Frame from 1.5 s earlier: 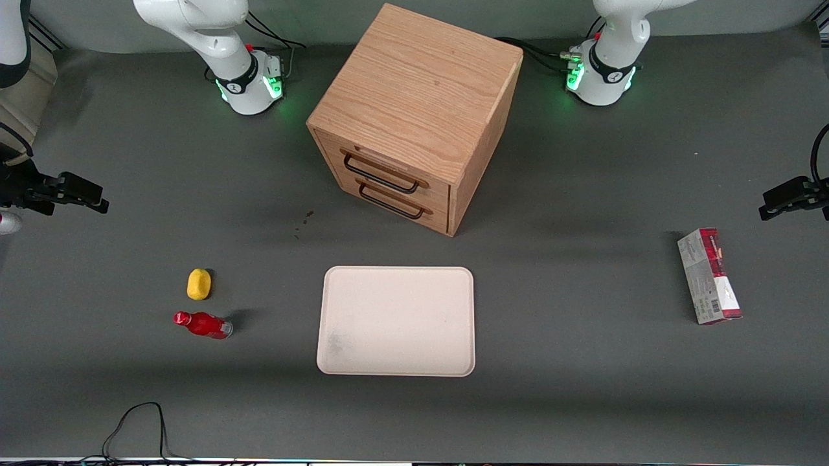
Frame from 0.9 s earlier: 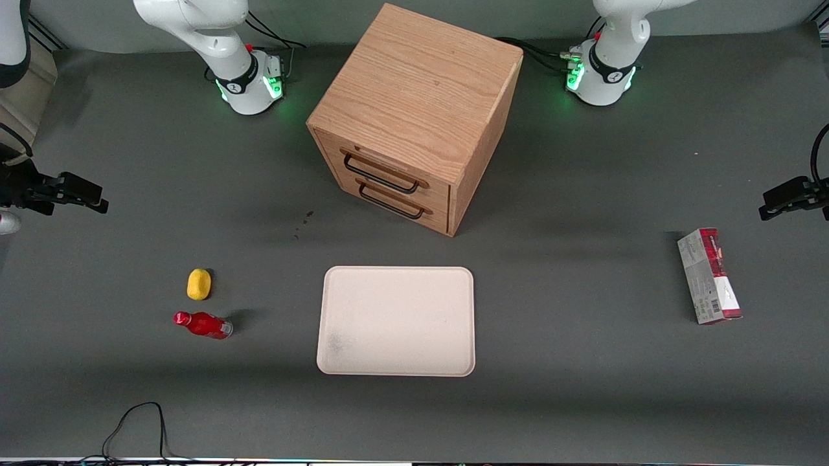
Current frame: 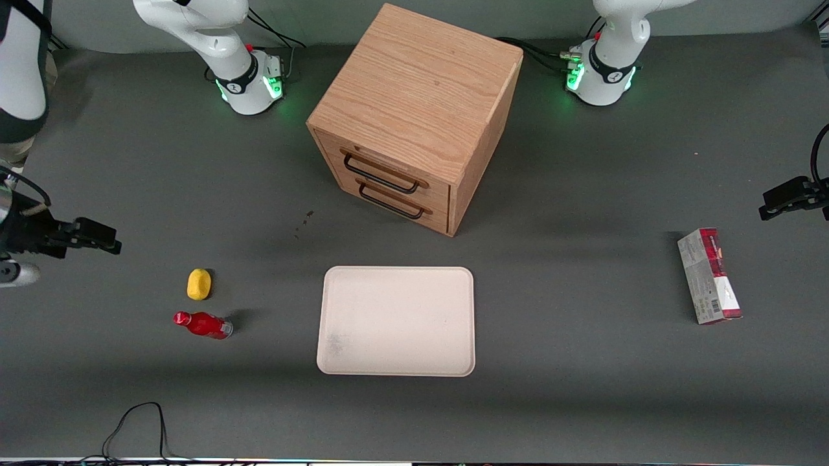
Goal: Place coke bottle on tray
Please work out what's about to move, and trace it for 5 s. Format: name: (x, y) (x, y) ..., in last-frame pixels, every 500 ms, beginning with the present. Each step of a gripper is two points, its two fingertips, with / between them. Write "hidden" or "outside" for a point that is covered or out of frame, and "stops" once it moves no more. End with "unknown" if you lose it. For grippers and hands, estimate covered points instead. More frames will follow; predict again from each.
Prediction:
red coke bottle: (205, 325) (205, 325) (205, 325) (205, 325) (205, 325) (205, 325) (205, 325) (205, 325) (192, 316) (174, 305) (137, 264)
gripper: (67, 253)/(117, 249) (82, 291)/(132, 286) (97, 300)/(144, 295) (136, 324)/(179, 319) (164, 332)/(203, 329) (172, 328)/(210, 325) (168, 323)/(206, 319) (175, 322)/(203, 320) (183, 322)/(195, 321) (148, 304)/(162, 303) (96, 257)/(112, 255)

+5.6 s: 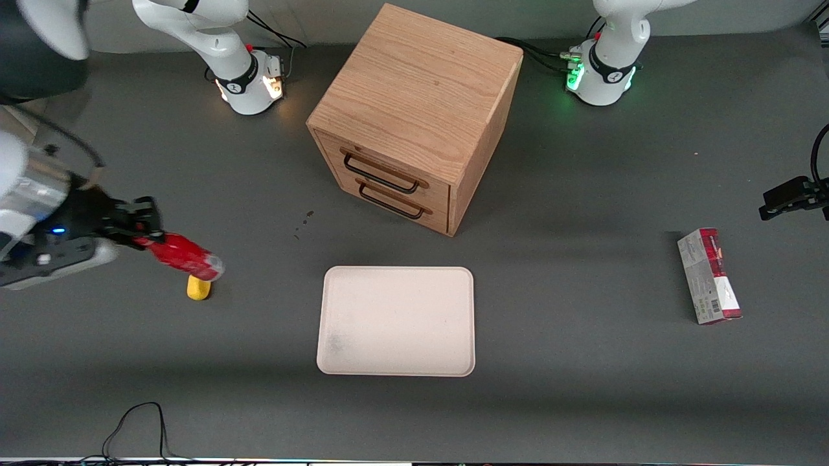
red coke bottle: (183, 255) (289, 252) (312, 296) (330, 335) (334, 338) stops
gripper: (148, 244)/(166, 239) (265, 238)/(282, 230) (287, 287)/(302, 279) (308, 328)/(322, 322) (321, 336)/(334, 330) (315, 340)/(340, 328) (270, 306)/(314, 289) (161, 252)/(214, 241) (93, 211)/(147, 208) (64, 204)/(115, 200) (55, 201)/(107, 198)

